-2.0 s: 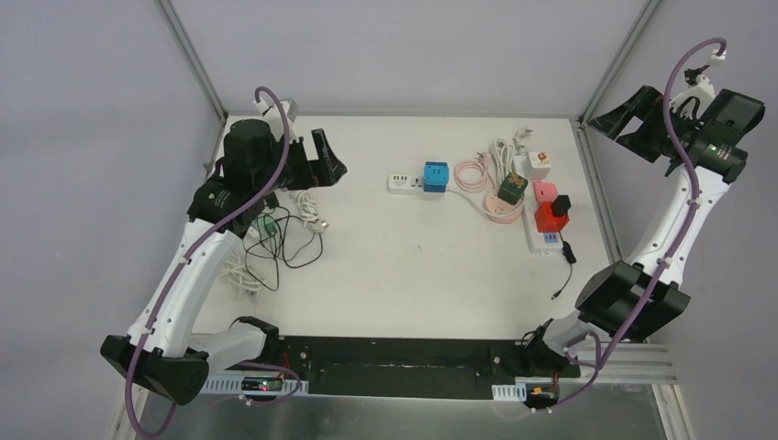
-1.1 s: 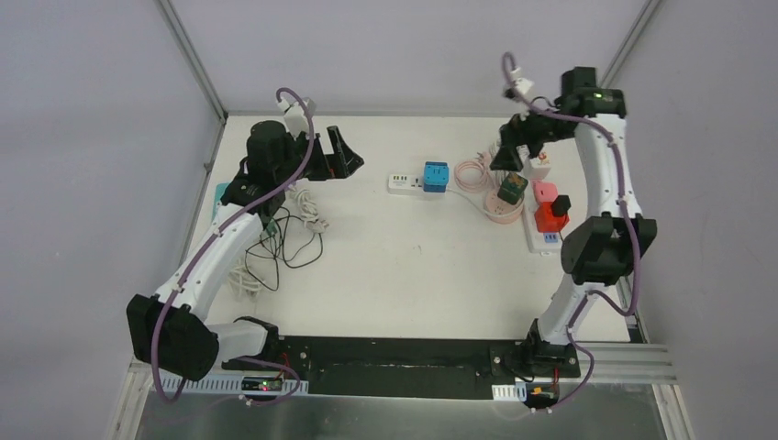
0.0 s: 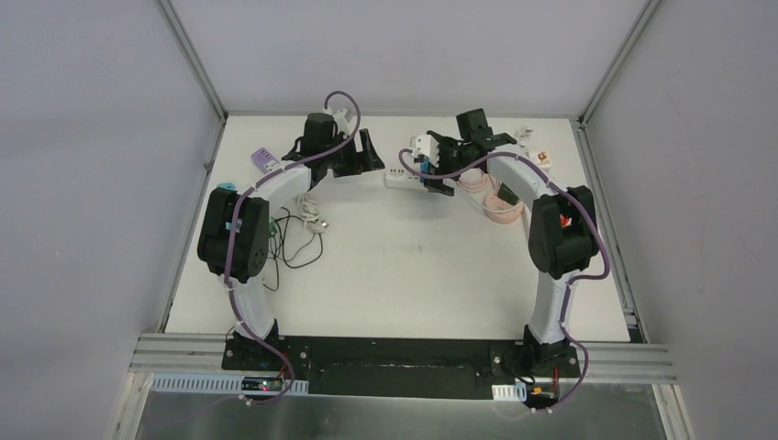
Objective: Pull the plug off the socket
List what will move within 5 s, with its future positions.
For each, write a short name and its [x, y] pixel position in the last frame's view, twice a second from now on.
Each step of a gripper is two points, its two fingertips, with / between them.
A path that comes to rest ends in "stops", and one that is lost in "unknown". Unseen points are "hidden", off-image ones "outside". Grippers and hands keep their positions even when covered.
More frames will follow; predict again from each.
light blue plug adapter: [432, 168] [432, 170] [433, 169] [435, 170] [436, 172] [441, 190] [447, 227] [454, 237] [459, 242] stops
blue cube socket: [432, 174] [432, 176] [432, 175] [434, 176] [435, 178] [439, 195] [444, 231] [451, 241] [457, 246] stops
white power strip: [413, 179] [413, 179] [414, 178] [415, 179] [415, 181] [419, 199] [425, 238] [432, 251] [438, 260] stops
robot's left gripper: [364, 167]/[385, 163] [374, 167]/[392, 165] [387, 160]/[400, 176] [394, 164]/[402, 188] [405, 171]/[409, 188] [400, 203]/[403, 219] [404, 245]/[409, 260] [415, 262]/[423, 276] [417, 266]/[425, 280] stops
robot's right gripper: [430, 190]/[431, 158] [433, 193]/[435, 162] [445, 169]/[458, 149] [456, 167]/[470, 160] [452, 169]/[465, 162] [449, 188]/[460, 177] [469, 241]/[468, 208] [466, 274]/[463, 236] [462, 262]/[462, 229] [462, 249]/[463, 227] [462, 255]/[462, 239]

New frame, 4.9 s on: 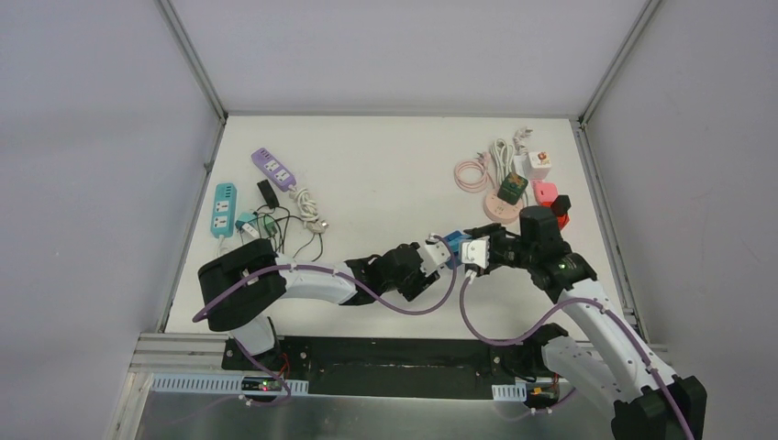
light blue plug adapter: [458, 244] [456, 244] [452, 242] [451, 244] [451, 256] stops
blue cube socket: [456, 249] [454, 249] [452, 249] [452, 251] [450, 260] stops
white power strip: [436, 264] [436, 264] [435, 264] [434, 265] [430, 271] stops
robot's left gripper: [416, 271]/[425, 286] [416, 271]/[425, 286] [415, 272]/[423, 287] [416, 272]/[423, 287] [402, 268]/[417, 295] [406, 257]/[425, 288] [421, 258]/[438, 290] [435, 252]/[451, 280] [441, 254]/[454, 276] stops
robot's right gripper: [462, 251]/[463, 232] [460, 252]/[460, 242] [459, 249]/[458, 231] [459, 245]/[459, 236] [461, 256]/[460, 249] [457, 264]/[456, 258] stops

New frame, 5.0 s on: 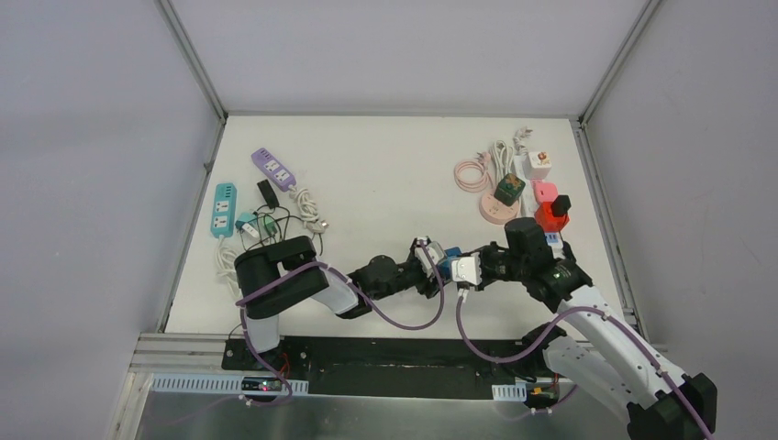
light blue plug adapter: [453, 260] [453, 259] [454, 260] [453, 252] [453, 247] [457, 239] [462, 234] [454, 245] [452, 248] stops
robot's left gripper: [443, 255]/[454, 274] [444, 255]/[455, 275] [445, 255]/[456, 274] [446, 255]/[456, 274] [446, 255]/[457, 274] [439, 256]/[456, 285] [425, 235]/[446, 266] [401, 220]/[424, 241] [436, 236]/[449, 247] [446, 232]/[450, 237] [447, 238]/[450, 242]
robot's right gripper: [457, 262]/[457, 256] [456, 262]/[456, 256] [458, 262]/[457, 256] [457, 256]/[456, 250] [456, 244]/[456, 238] [463, 241]/[464, 234] [468, 238]/[470, 232] [458, 248]/[459, 243] [451, 252]/[452, 249] stops

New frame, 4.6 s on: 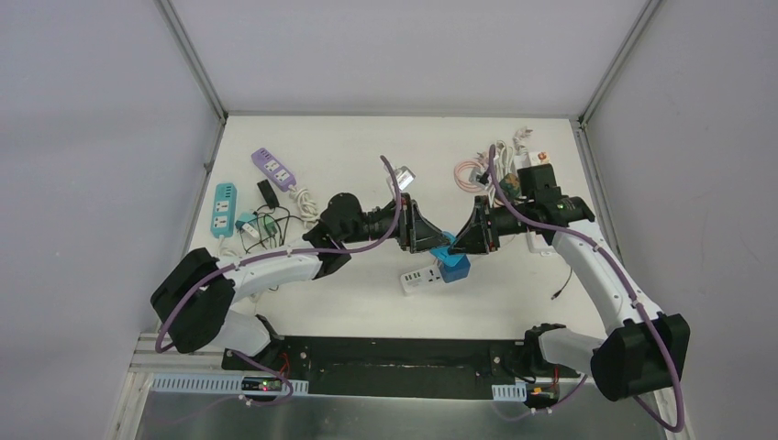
light blue plug adapter: [447, 249] [447, 250] [446, 251] [444, 252] [429, 251] [388, 235] [350, 239] [323, 243] [302, 245] [290, 244] [286, 242]
robot's left gripper: [447, 234]/[451, 239] [447, 238]/[450, 242] [449, 242]/[451, 245] [449, 243]/[449, 244] [431, 241]/[432, 242] [384, 222]/[386, 222] [342, 228]/[345, 228] [320, 233]/[323, 231] [297, 236]/[300, 235] [282, 239]/[292, 233] [274, 221]/[293, 213]
robot's right gripper: [449, 250]/[449, 247] [448, 251]/[448, 248] [448, 251]/[448, 248] [448, 252]/[448, 248] [447, 255]/[450, 240] [450, 252]/[454, 238] [451, 251]/[456, 236] stops

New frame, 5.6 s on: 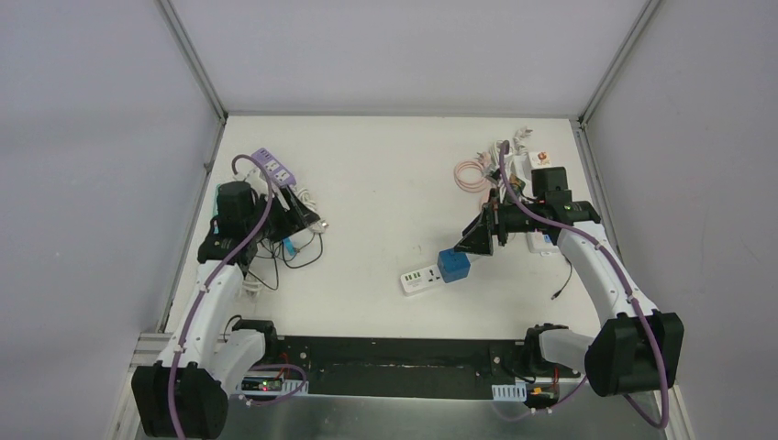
robot's left gripper: [300, 222]/[318, 213] [357, 240]/[378, 241] [363, 242]/[394, 256] [339, 238]/[370, 244] [337, 242]/[368, 247] [343, 244]/[374, 251] [376, 255]/[401, 273] [404, 262]/[425, 286] [416, 265]/[429, 291] [420, 271]/[427, 286] [419, 272]/[427, 287]
robot's right gripper: [454, 247]/[462, 233] [460, 254]/[476, 239] [452, 263]/[477, 254] [440, 259]/[471, 250] [435, 261]/[467, 250] [440, 261]/[464, 252] [443, 260]/[462, 253] [447, 254]/[465, 247] stops

